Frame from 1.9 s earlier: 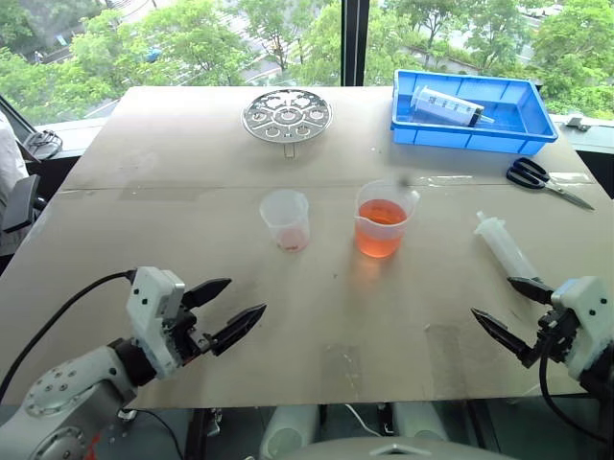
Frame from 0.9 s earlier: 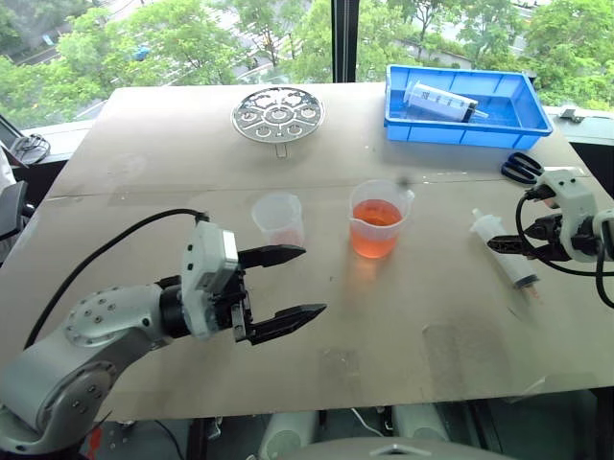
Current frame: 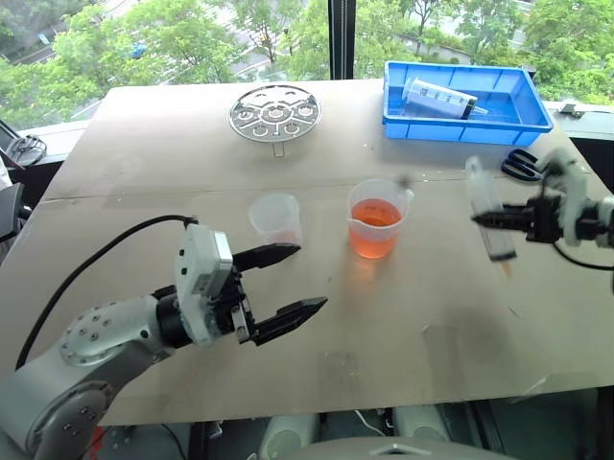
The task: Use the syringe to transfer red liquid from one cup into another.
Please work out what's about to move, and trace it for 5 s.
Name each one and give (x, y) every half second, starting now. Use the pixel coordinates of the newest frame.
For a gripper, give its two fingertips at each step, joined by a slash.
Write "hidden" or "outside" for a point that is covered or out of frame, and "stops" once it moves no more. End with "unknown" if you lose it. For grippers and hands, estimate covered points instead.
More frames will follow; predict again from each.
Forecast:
large clear plastic syringe: (489, 213) (434, 103) (376, 150) (367, 158) (368, 158) (363, 161) (370, 161) (374, 162) (374, 159) (369, 158) (360, 159)
left gripper: (301, 247)/(328, 298) (269, 174)/(302, 204) (270, 97)/(310, 130) (304, 84)/(337, 121) (330, 81)/(358, 121) (342, 73)/(369, 115) (365, 94)/(376, 111) (370, 100)/(377, 110) (368, 95)/(375, 106) (363, 92)/(370, 104) (355, 90)/(361, 105)
right gripper: (470, 218)/(489, 206) (404, 112)/(439, 103) (356, 155)/(386, 147) (347, 164)/(378, 154) (348, 164)/(378, 155) (343, 168)/(373, 158) (351, 169)/(381, 158) (355, 172)/(385, 161) (356, 176)/(385, 166) (352, 178)/(381, 168) (343, 180)/(371, 169)

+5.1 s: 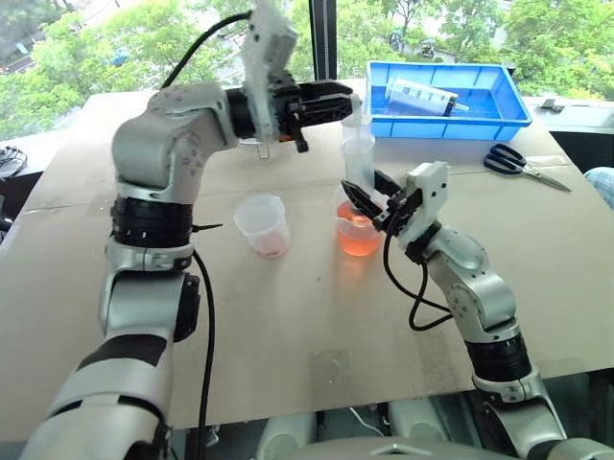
large clear plastic syringe: (358, 159) (359, 145) (346, 118) (264, 102) (252, 153) (250, 149) (248, 142) (243, 141) (236, 153) (229, 146) (219, 102)
left gripper: (353, 90)/(359, 105) (297, 118)/(321, 138) (282, 109)/(313, 127) (163, 52)/(209, 60) (150, 54)/(200, 82) (183, 59)/(223, 89) (212, 61)/(232, 76) (217, 64)/(229, 74) (204, 83)/(216, 93) (194, 85)/(206, 95) (189, 76)/(206, 87)
right gripper: (341, 180)/(369, 169) (341, 164)/(371, 154) (325, 139)/(357, 128) (244, 132)/(277, 115) (239, 172)/(267, 153) (238, 168)/(266, 149) (235, 162)/(264, 144) (230, 161)/(258, 142) (222, 170)/(249, 148) (212, 161)/(241, 138) (198, 119)/(231, 97)

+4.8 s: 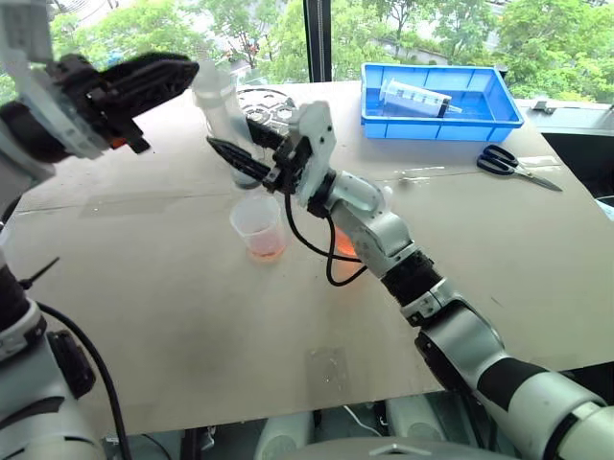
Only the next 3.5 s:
large clear plastic syringe: (225, 120) (209, 75) (204, 92) (144, 29) (69, 129) (181, 251) (224, 256) (244, 251)
left gripper: (188, 57)/(200, 66) (190, 104)/(215, 118) (192, 43)/(238, 63) outside (46, 63)/(65, 65) (195, 213)/(205, 218) (242, 221)/(248, 228) (184, 218)/(217, 232)
right gripper: (206, 137)/(237, 115) (185, 92)/(223, 70) (178, 108)/(213, 84) (79, 17)/(153, 0) (366, 115)/(398, 51) (386, 272)/(391, 208) (366, 290)/(377, 227) (405, 275)/(427, 231)

